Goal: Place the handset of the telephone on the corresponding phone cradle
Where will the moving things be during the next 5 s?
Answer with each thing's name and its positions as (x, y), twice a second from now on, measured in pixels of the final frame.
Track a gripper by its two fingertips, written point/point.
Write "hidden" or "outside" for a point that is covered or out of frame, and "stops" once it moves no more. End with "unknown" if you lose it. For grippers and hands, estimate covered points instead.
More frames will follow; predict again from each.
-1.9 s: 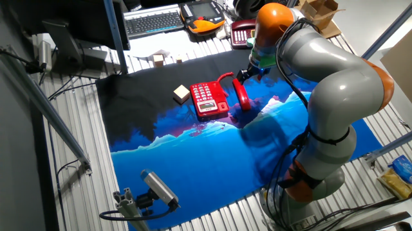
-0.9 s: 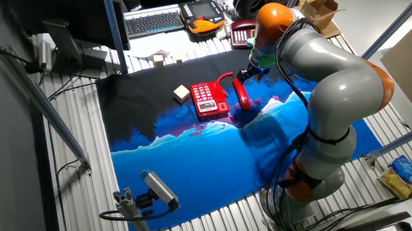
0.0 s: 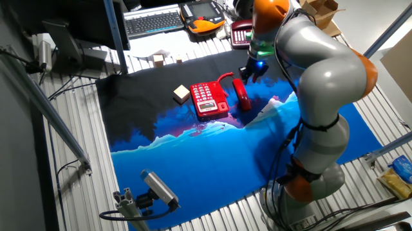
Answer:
gripper: (244, 83)/(252, 82) (246, 84)/(247, 83) (246, 83)/(246, 83) (244, 83)/(244, 83) (243, 82)/(243, 82) (243, 82)/(243, 82) (243, 82)/(243, 82) (239, 82)/(245, 81) (237, 82)/(245, 80) (234, 86)/(243, 84) (234, 87)/(245, 85)

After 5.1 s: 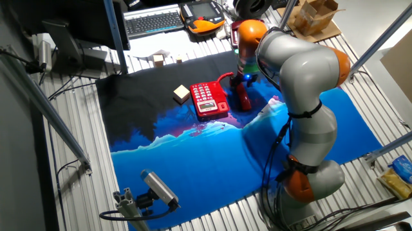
red telephone handset: (241, 94) (241, 94) (241, 94) (242, 94) (242, 94) (243, 90) (239, 88) (235, 86) stops
gripper: (234, 88)/(246, 86) (235, 90)/(247, 88) (235, 93)/(247, 91) (236, 93)/(247, 91) (237, 93)/(245, 91) (238, 89)/(246, 87) (235, 85)/(243, 83) (230, 84)/(238, 83) stops

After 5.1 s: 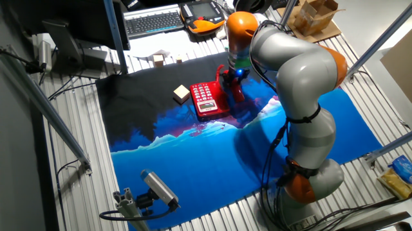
red telephone handset: (234, 87) (232, 86) (224, 87) (221, 89) (220, 92) (218, 94) stops
gripper: (229, 85)/(237, 83) (228, 84)/(236, 82) (218, 85)/(227, 83) (216, 89)/(225, 87) (215, 90)/(224, 89) (215, 92)/(223, 90) (214, 92)/(222, 91) (213, 92)/(221, 90) (213, 92)/(221, 90) (214, 87)/(223, 86) (221, 78)/(226, 77)

